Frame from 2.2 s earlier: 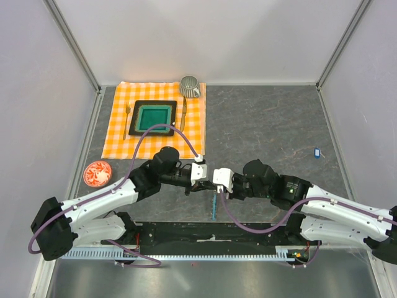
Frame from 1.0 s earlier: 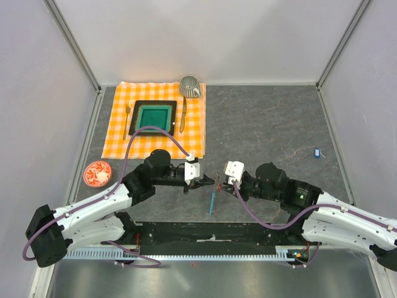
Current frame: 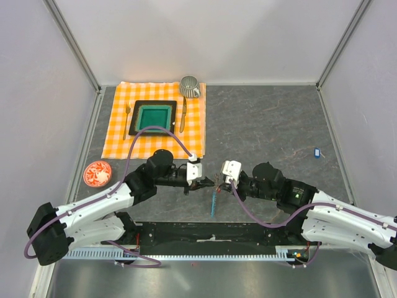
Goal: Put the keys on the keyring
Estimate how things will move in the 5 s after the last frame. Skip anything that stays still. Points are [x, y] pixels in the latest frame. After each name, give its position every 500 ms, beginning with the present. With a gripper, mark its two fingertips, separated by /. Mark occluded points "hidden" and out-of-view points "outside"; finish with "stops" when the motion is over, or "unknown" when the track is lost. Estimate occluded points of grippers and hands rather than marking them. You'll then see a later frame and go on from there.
large keyring with blue handle: [215, 196] [214, 195] [214, 193] [214, 193] [213, 196] [210, 200] [213, 197] [215, 193] [216, 192] [219, 171] [221, 175]
key with red tag: [219, 189] [218, 189] [217, 189] [219, 191] [218, 190] [217, 189] [218, 187] [219, 185] [219, 184] [223, 166] [230, 167]
robot's left gripper: [214, 184]/[214, 184] [214, 185]/[214, 185] [212, 179]/[212, 179] [215, 179]/[215, 179] [216, 180]/[216, 180] [215, 182]/[215, 182] [216, 179]/[216, 179] [217, 177]/[217, 177] [217, 177]/[217, 177] [212, 163]/[214, 166] [206, 168]/[208, 173]
robot's right gripper: [220, 186]/[220, 186] [220, 187]/[220, 187] [218, 185]/[218, 185] [218, 186]/[218, 186] [221, 181]/[223, 178] [222, 174]/[224, 171] [220, 178]/[221, 175] [219, 176]/[220, 175] [219, 177]/[219, 177] [223, 158]/[223, 158] [225, 159]/[225, 159]

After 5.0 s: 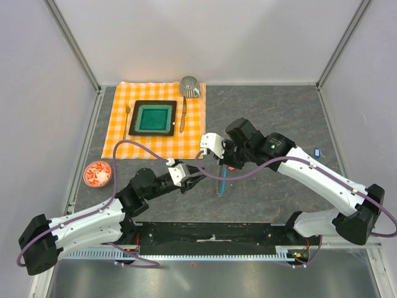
large keyring with blue handle: [221, 176] [227, 180] [229, 187] [230, 187] [228, 186] [224, 185] [221, 184] [219, 185] [219, 188] [220, 189] [220, 191]
key with red tag: [230, 167] [226, 176] [225, 181] [227, 181] [228, 181] [227, 182] [226, 182] [226, 183] [228, 184] [225, 183] [221, 181]
robot's left gripper: [205, 169]/[208, 174] [214, 173]/[216, 179] [219, 174]/[220, 179] [221, 173]/[222, 178] [218, 175]/[219, 179] [218, 173]/[219, 177] [222, 175]/[223, 177] [223, 176]/[223, 178] [223, 178]/[223, 178] [218, 176]/[218, 176] [216, 177]/[216, 177]
robot's right gripper: [225, 160]/[225, 160] [224, 170]/[224, 170] [223, 175]/[223, 175] [224, 175]/[224, 175] [223, 174]/[223, 174] [223, 175]/[223, 175] [223, 175]/[223, 175] [224, 176]/[224, 176] [224, 177]/[224, 177] [226, 171]/[226, 170] [228, 175]/[229, 173]

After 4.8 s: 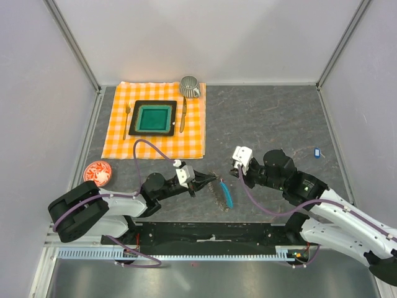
large keyring with blue handle: [221, 192] [219, 190] [218, 188] [217, 185] [218, 184] [215, 187] [217, 185] [216, 185] [216, 186] [219, 181] [224, 183]
robot's left gripper: [216, 177]/[216, 177] [216, 176]/[216, 176] [216, 175]/[216, 175] [216, 174]/[216, 174] [217, 173]/[217, 173] [217, 173]/[217, 173] [216, 173]/[216, 173] [216, 174]/[216, 174] [216, 174]/[216, 174] [211, 168]/[213, 172] [211, 167]/[214, 176]
robot's right gripper: [230, 171]/[231, 170] [224, 176]/[225, 173] [223, 178]/[224, 175] [222, 177]/[222, 177] [219, 178]/[219, 178] [221, 177]/[222, 175] [223, 176]/[224, 173] [220, 175]/[222, 172] [219, 174]/[220, 173] [224, 169]/[224, 169] [227, 172]/[227, 172]

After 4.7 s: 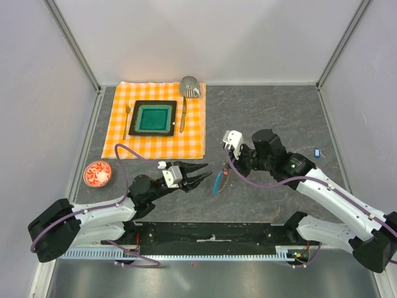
large keyring with blue handle: [222, 177] [225, 188] [224, 186] [223, 188] [224, 190] [220, 185] [217, 185] [218, 187] [218, 188] [216, 187] [218, 192]
key with red tag: [225, 172] [228, 182] [229, 185] [227, 184] [228, 185] [224, 181] [221, 179] [219, 180] [219, 181] [218, 181] [218, 185]
robot's left gripper: [209, 165]/[212, 171] [214, 171]/[216, 180] [221, 176]/[222, 183] [224, 177]/[224, 180] [225, 180]/[225, 180] [218, 175]/[218, 175] [217, 173]/[217, 173] [218, 176]/[218, 176] [217, 178]/[217, 178] stops
robot's right gripper: [226, 165]/[226, 165] [228, 175]/[228, 175] [226, 177]/[226, 177] [225, 178]/[225, 178] [226, 178]/[226, 178] [229, 173]/[231, 168] [225, 175]/[227, 171] [222, 175]/[224, 171] [223, 175]/[224, 171] [221, 180]/[222, 175] [221, 180]/[222, 176]

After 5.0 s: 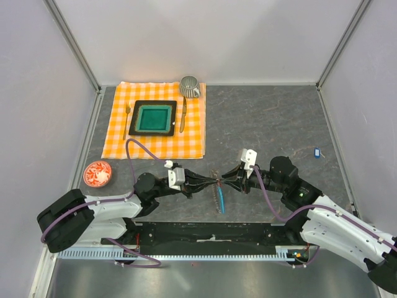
large keyring with blue handle: [218, 192] [218, 192] [215, 194] [221, 193] [212, 189] [215, 187] [217, 184] [219, 182] [220, 185] [221, 189] [223, 192]
key with red tag: [218, 184] [219, 186] [219, 189] [220, 188] [217, 186] [220, 182] [222, 179] [223, 176] [224, 180] [225, 183] [226, 185]
robot's left gripper: [217, 180]/[217, 180] [218, 183]/[218, 183] [220, 186]/[220, 186] [220, 185]/[220, 185] [217, 179]/[217, 179] [218, 180]/[218, 180] [219, 180]/[219, 180] [213, 173]/[215, 182] [215, 175]/[217, 184] [222, 177]/[222, 185] [224, 179]/[224, 182]
robot's right gripper: [221, 179]/[222, 176] [220, 181]/[221, 181] [218, 184]/[218, 184] [218, 183]/[219, 181] [223, 180]/[224, 175] [221, 182]/[222, 177] [221, 180]/[221, 180] [223, 170]/[223, 170] [225, 179]/[225, 179] stops

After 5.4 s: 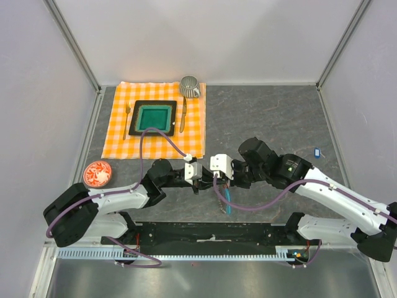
large keyring with blue handle: [224, 193] [225, 192] [226, 189] [221, 192] [219, 191] [218, 190] [217, 189] [216, 187] [216, 188] [218, 191] [213, 197]
key with red tag: [226, 186] [228, 185] [227, 184] [222, 184] [221, 182] [221, 182] [221, 182] [221, 183] [220, 184] [217, 186] [216, 193]
robot's left gripper: [225, 181]/[225, 181] [225, 181]/[225, 181] [225, 179]/[225, 179] [219, 179]/[219, 179] [218, 178]/[218, 178] [218, 177]/[218, 177] [218, 177]/[218, 177] [219, 177]/[219, 177] [220, 180]/[220, 180] [219, 182]/[219, 182] [217, 191]/[217, 191]
robot's right gripper: [226, 180]/[226, 180] [227, 180]/[227, 180] [227, 179]/[227, 178] [228, 182]/[229, 178] [226, 178]/[228, 174] [223, 177]/[225, 173] [223, 179]/[224, 175] [222, 178]/[223, 176] [220, 178]/[220, 178] [218, 179]/[218, 179] [214, 186]/[214, 186]

